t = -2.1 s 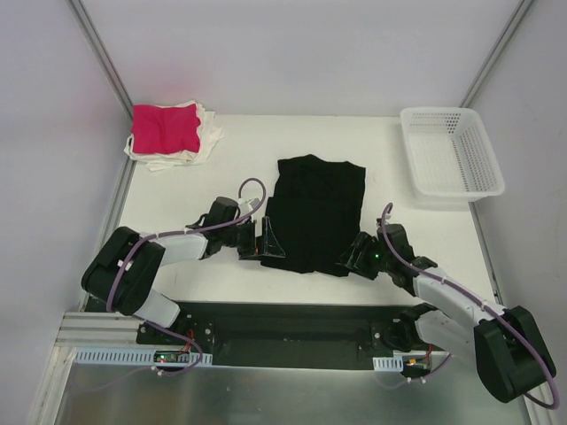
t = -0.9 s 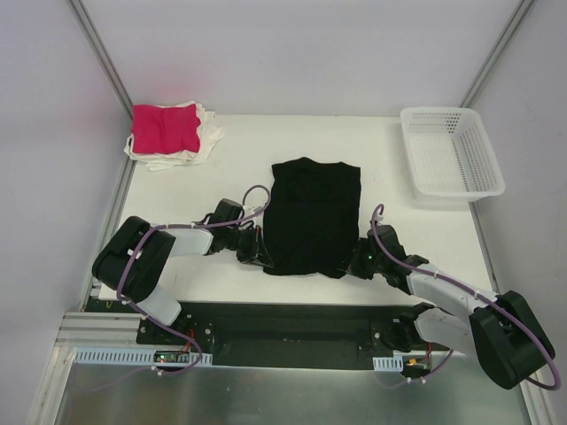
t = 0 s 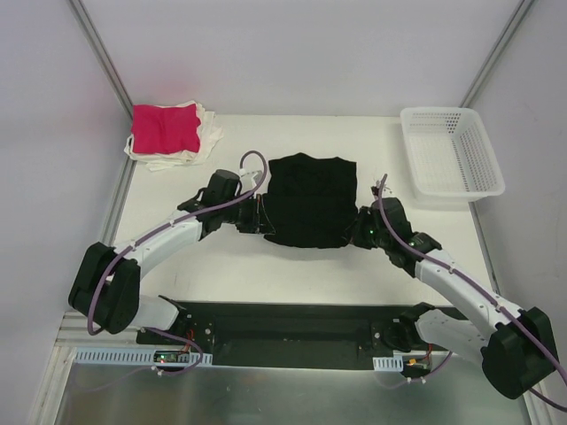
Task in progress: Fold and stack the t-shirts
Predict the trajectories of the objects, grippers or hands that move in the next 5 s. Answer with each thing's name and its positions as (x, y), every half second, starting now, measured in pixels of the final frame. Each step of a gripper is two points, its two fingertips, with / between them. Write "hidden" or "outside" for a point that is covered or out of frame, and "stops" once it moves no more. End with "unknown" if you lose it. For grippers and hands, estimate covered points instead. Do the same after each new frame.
black t-shirt with daisy print: (311, 202) (311, 190) (311, 182) (312, 174) (311, 171) (311, 168) (310, 166) (310, 166) (310, 166) (317, 186) (320, 196)
robot's left gripper: (274, 231)/(275, 231) (274, 200)/(275, 200) (275, 182)/(275, 182) (278, 156)/(279, 156) (280, 142)/(280, 142) (266, 149)/(282, 143) (264, 145)/(283, 138) (276, 140)/(294, 137) (276, 141)/(294, 138) (277, 142)/(294, 138) (281, 142)/(297, 138)
robot's right gripper: (344, 234)/(344, 234) (348, 216)/(348, 216) (353, 192)/(353, 192) (352, 167)/(352, 167) (348, 147)/(348, 147) (342, 148)/(346, 152) (351, 146)/(351, 147) (310, 155)/(310, 155) (301, 166)/(301, 166) (307, 193)/(307, 193) (315, 204)/(315, 204)

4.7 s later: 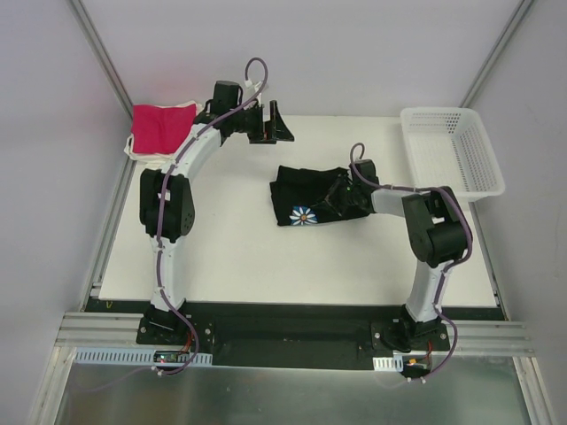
black t-shirt with daisy print: (320, 196) (320, 196) (320, 195) (320, 195) (320, 195) (317, 193) (315, 191) (314, 190) (320, 191) (329, 186) (326, 187)
robot's left gripper: (278, 141)/(295, 137) (284, 146)/(300, 142) (285, 146)/(301, 143) (307, 158)/(317, 156) (316, 188)/(323, 184) (314, 193)/(322, 188) (305, 187)/(312, 180) (303, 171)/(312, 166) (299, 168)/(309, 164) (299, 168)/(309, 164) (289, 147)/(300, 144)
robot's right gripper: (312, 205)/(312, 205) (314, 182)/(314, 182) (323, 172)/(323, 172) (332, 153)/(332, 153) (325, 180)/(325, 180) (319, 183)/(319, 183) (333, 173)/(333, 173) (326, 168)/(327, 169) (300, 187)/(303, 191) (311, 176)/(313, 182) (299, 178)/(301, 184)

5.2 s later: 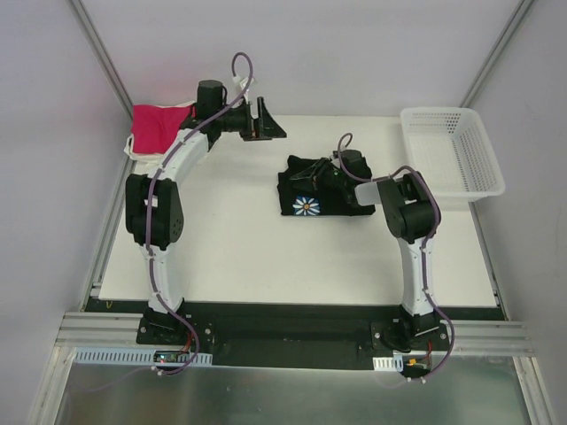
stack of folded red and white t-shirts: (172, 135) (172, 135) (172, 135) (172, 135) (172, 135) (172, 135) (172, 135) (172, 135) (176, 138) (187, 143) (203, 150)
robot's left gripper: (275, 136)/(287, 133) (267, 139)/(280, 134) (250, 131)/(269, 130) (215, 136)/(243, 133) (182, 126)/(214, 125) (169, 133)/(197, 129) (164, 124)/(189, 116) (169, 140)/(192, 130) (177, 150)/(202, 144) (190, 155)/(216, 152) (209, 164)/(236, 166)
robot's right gripper: (291, 179)/(293, 185) (281, 177)/(283, 184) (288, 142)/(292, 149) (267, 139)/(275, 152) (284, 132)/(300, 137) (326, 132)/(342, 132) (329, 148)/(344, 151) (355, 131)/(369, 136) (366, 116)/(375, 123) (375, 112)/(382, 120) (381, 107)/(386, 116)

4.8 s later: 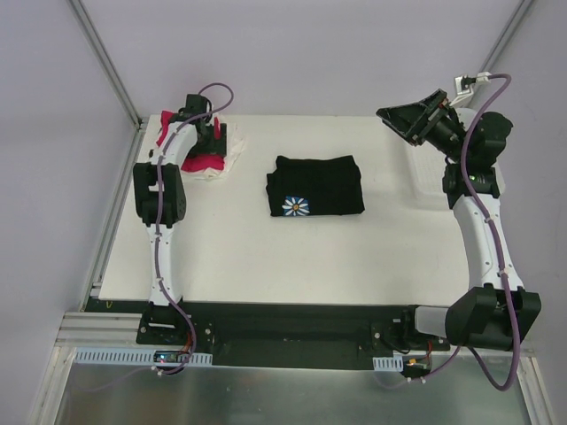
black t-shirt with daisy print: (315, 187) (315, 187) (320, 189) (327, 191) stops
stack of folded red and white t-shirts: (196, 147) (214, 155) (233, 172) (239, 180) stops
robot's left gripper: (199, 159)/(225, 159) (216, 167)/(242, 170) (237, 183)/(263, 188) (246, 194)/(273, 200) (247, 151)/(275, 158) (268, 152)/(292, 159) (296, 210)/(316, 213) (275, 211)/(300, 209) (274, 232)/(301, 228) (284, 223)/(310, 220) (293, 219)/(319, 216)
robot's right gripper: (379, 110)/(385, 118) (383, 107)/(388, 116) (384, 107)/(388, 115) (384, 111)/(388, 119) (377, 132)/(383, 145) (358, 190)/(370, 204) (359, 208)/(375, 223) (369, 179)/(384, 196) (376, 173)/(388, 191) (377, 164)/(386, 182) (379, 164)/(387, 183)

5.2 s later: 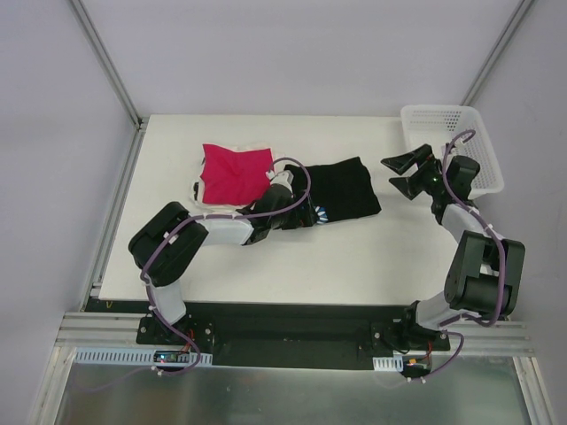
black t-shirt with daisy print: (329, 192) (333, 192) (332, 197) (324, 219) (317, 234) (317, 234) (317, 234) (316, 234) (315, 235) (313, 236) (311, 238)
robot's left gripper: (294, 220)/(319, 218) (305, 219)/(310, 219) (306, 227)/(308, 227) (286, 245)/(288, 245) (265, 259)/(282, 259) (251, 244)/(278, 242) (252, 230)/(280, 228) (251, 225)/(278, 222) (256, 219)/(282, 216) (264, 224)/(287, 219) (268, 226)/(290, 221)
robot's right gripper: (383, 160)/(390, 178) (386, 158)/(392, 174) (387, 158)/(392, 174) (371, 182)/(378, 199) (368, 207)/(381, 224) (366, 229)/(382, 246) (366, 232)/(383, 249) (361, 224)/(376, 242) (355, 218)/(369, 236) (342, 226)/(356, 242) (340, 232)/(354, 248)

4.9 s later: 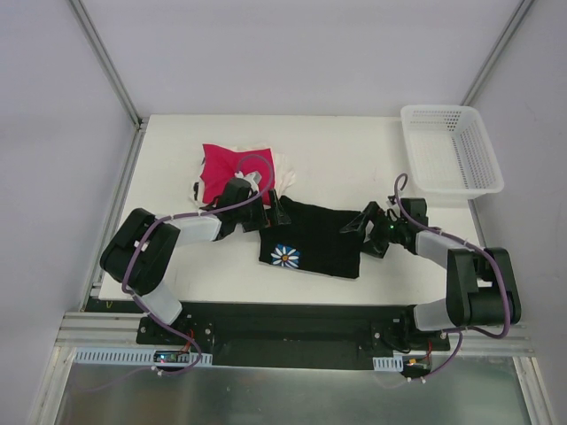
black t-shirt with daisy print: (312, 238) (309, 239) (309, 239) (310, 239) (312, 238) (311, 238) (315, 219) (313, 196) (285, 164) (252, 145) (237, 145)
robot's left gripper: (267, 226)/(290, 221) (273, 226)/(294, 221) (279, 226)/(296, 221) (286, 230)/(292, 228) (287, 230)/(291, 229) (289, 230)/(290, 229) (301, 220)/(302, 220) (291, 192)/(292, 192) (264, 154)/(265, 154) (222, 140)/(224, 140) (205, 141)/(207, 140)
robot's right gripper: (341, 232)/(355, 248) (333, 234)/(348, 250) (330, 234)/(342, 249) (330, 236)/(340, 248) (334, 242)/(336, 245) (334, 243)/(334, 243) (340, 230)/(340, 231) (335, 195)/(335, 196) (307, 161)/(308, 161) (277, 146)/(278, 146) (261, 150)/(262, 150)

